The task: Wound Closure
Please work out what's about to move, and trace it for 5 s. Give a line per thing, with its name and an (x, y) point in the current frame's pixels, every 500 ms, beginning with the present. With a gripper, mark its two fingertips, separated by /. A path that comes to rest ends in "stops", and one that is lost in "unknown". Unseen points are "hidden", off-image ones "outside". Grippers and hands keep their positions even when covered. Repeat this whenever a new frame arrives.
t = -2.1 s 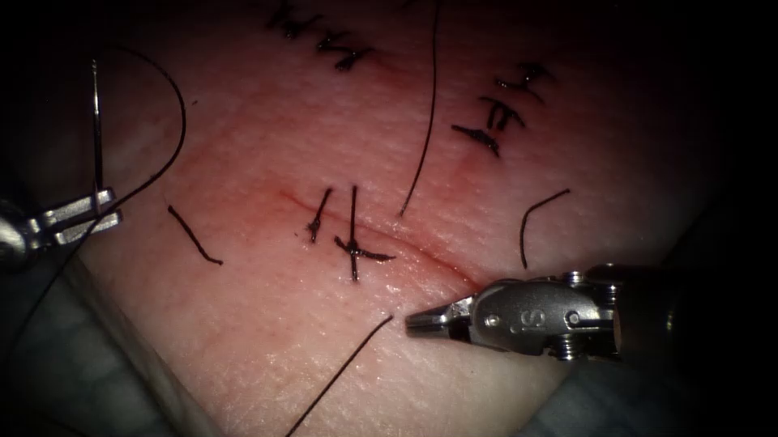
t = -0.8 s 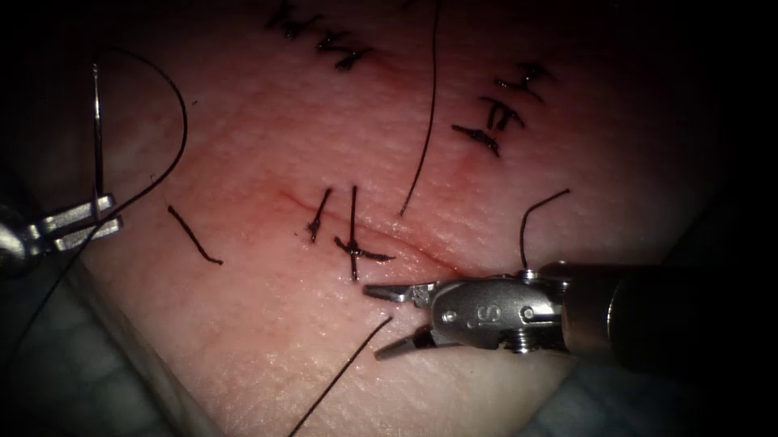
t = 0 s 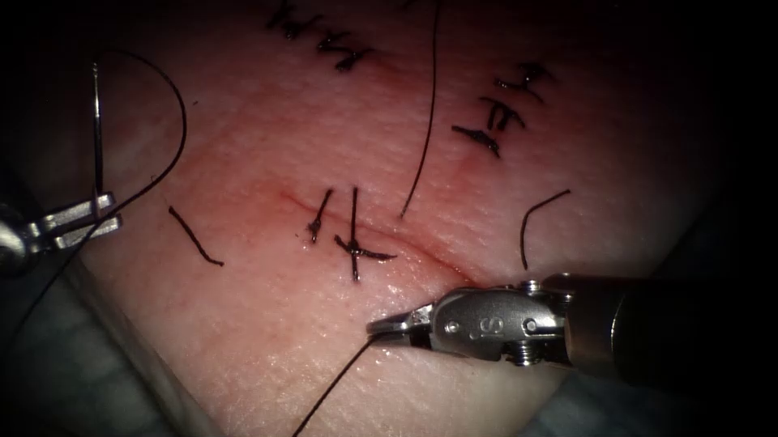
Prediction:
curved metal suture needle: (97, 142) (100, 140) (108, 113) (107, 107) (106, 103) (104, 101) (103, 99) (112, 93) (128, 96) (134, 101) (139, 101)
long black suture thread: (370, 341) (374, 354) (382, 352) (376, 349) (377, 347) (382, 344) (388, 341) (390, 340) (390, 340) (387, 343) (385, 345)
left gripper: (113, 198)/(120, 222) (114, 193)/(122, 217) (125, 163)/(134, 187) (124, 157)/(132, 181) (123, 154)/(130, 177) (120, 152)/(128, 175) (118, 149)/(126, 173) (128, 143)/(136, 167) (144, 148)/(151, 171) (150, 153)/(158, 176) (156, 154)/(163, 177)
right gripper: (368, 327)/(371, 336) (372, 342)/(376, 354) (338, 429)/(340, 435) outside outside outside (593, 392)/(608, 435) (520, 331)/(533, 392) (416, 299)/(429, 367) (371, 325)/(379, 358) (359, 360)/(361, 371)

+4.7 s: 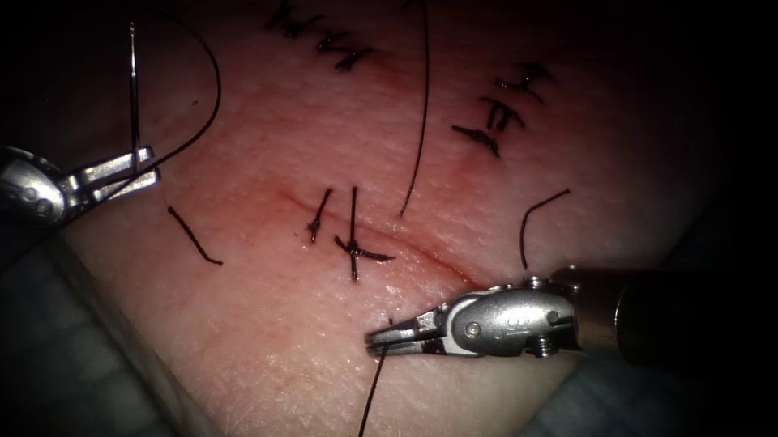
curved metal suture needle: (135, 101) (142, 102) (143, 103) (141, 104) (138, 105) (142, 103) (150, 100) (155, 103) (156, 105) stops
left gripper: (151, 153)/(158, 176) (159, 154)/(166, 177) (160, 155)/(168, 179) (158, 156)/(165, 181) (155, 159)/(161, 183) (158, 158)/(164, 182) (166, 155)/(173, 179) (172, 156)/(178, 181) (173, 159)/(179, 184) stops
right gripper: (366, 339)/(368, 350) (354, 374)/(356, 385) outside outside outside outside outside (436, 320)/(456, 392) (410, 325)/(423, 374) (377, 330)/(382, 352) (347, 381)/(350, 392)

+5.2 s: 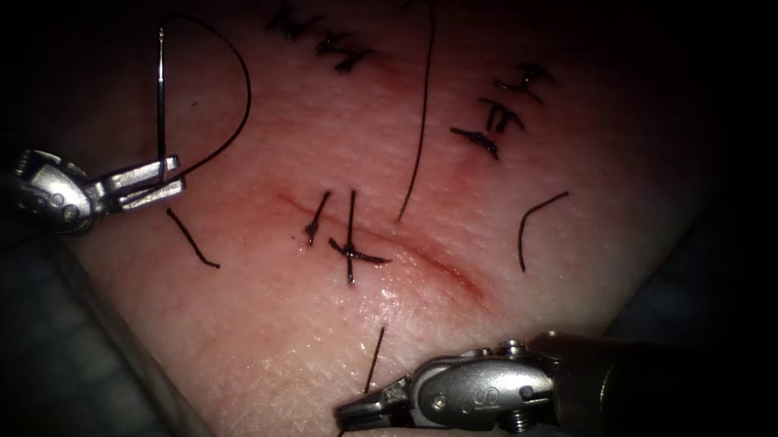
right gripper: (336, 413)/(339, 425) outside outside outside outside (524, 346)/(541, 425) (467, 271)/(479, 340) (429, 291)/(437, 340) (390, 312)/(396, 341) (360, 329)/(362, 341) outside

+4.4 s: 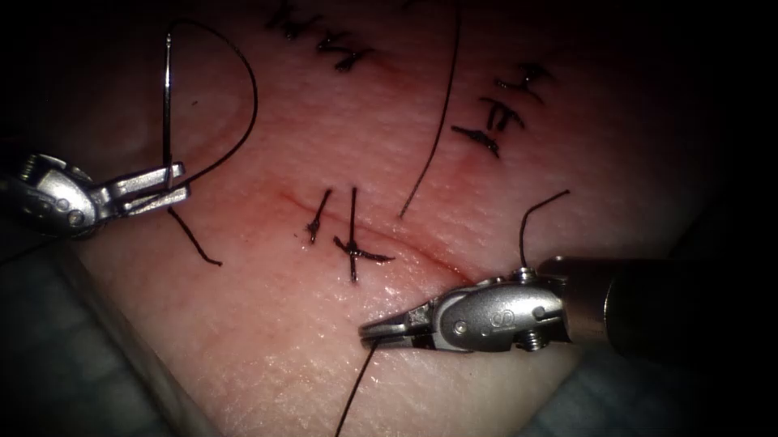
curved metal suture needle: (167, 113) (168, 112) (169, 111) (170, 111) (168, 114) (168, 114) (174, 112) (182, 110) (189, 108) (196, 107) (196, 109)
long black suture thread: (374, 346) (374, 346) (374, 347) (377, 346) (385, 342) stops
left gripper: (182, 169)/(190, 193) (184, 168)/(191, 192) (185, 167)/(192, 191) (185, 167)/(191, 191) (184, 169)/(190, 194) (184, 170)/(190, 194) (191, 168)/(197, 192) (201, 170)/(207, 194) (212, 172)/(217, 195) (220, 174)/(225, 197) (221, 176)/(226, 199)
right gripper: (360, 329)/(362, 341) outside outside outside outside outside (562, 336)/(570, 414) (500, 321)/(508, 394) (437, 306)/(445, 374) (385, 300)/(392, 360) (370, 333)/(374, 369)

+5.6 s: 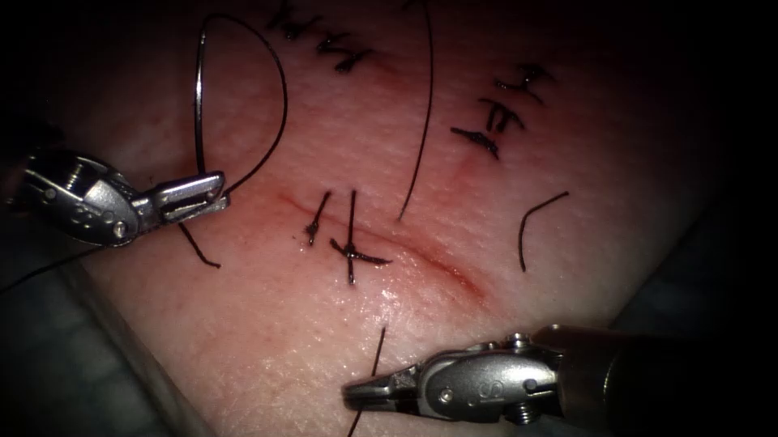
right gripper: (343, 390)/(344, 402) outside outside outside outside (532, 354)/(543, 421) (459, 294)/(464, 359) (403, 294)/(410, 352) (382, 316)/(386, 348) (359, 348)/(360, 360) (325, 421)/(327, 433)

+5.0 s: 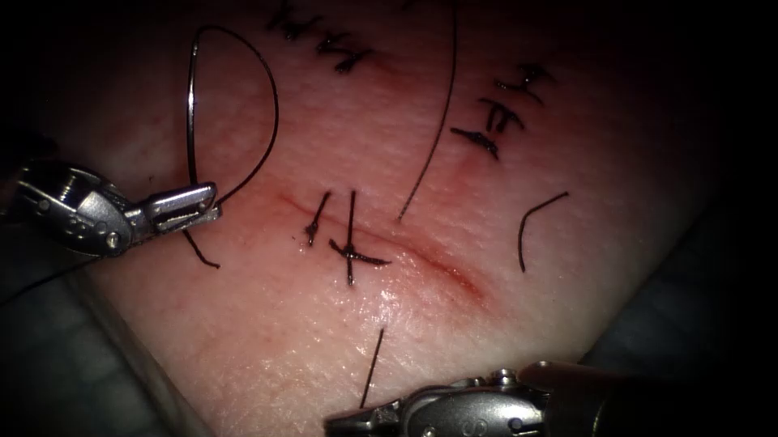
curved metal suture needle: (190, 123) (194, 124) (197, 120) (201, 114) (202, 114) (206, 114) (210, 113) (207, 119) stops
long black suture thread: (377, 348) (376, 348) (376, 348) (394, 341) (394, 341) (394, 341) (394, 341) (394, 341) (386, 345) (381, 348) (378, 350)
left gripper: (215, 189)/(220, 212) (220, 192)/(225, 214) (222, 187)/(227, 210) (227, 181)/(232, 204) (227, 181)/(232, 204) (232, 180)/(237, 203) (236, 179)/(241, 202) (234, 186)/(239, 209) (231, 191)/(236, 214) stops
right gripper: (325, 421)/(327, 433) outside outside outside outside outside (449, 296)/(455, 361) (403, 296)/(410, 360) (369, 320)/(372, 344) (351, 360)/(352, 372) (334, 402)/(336, 412)

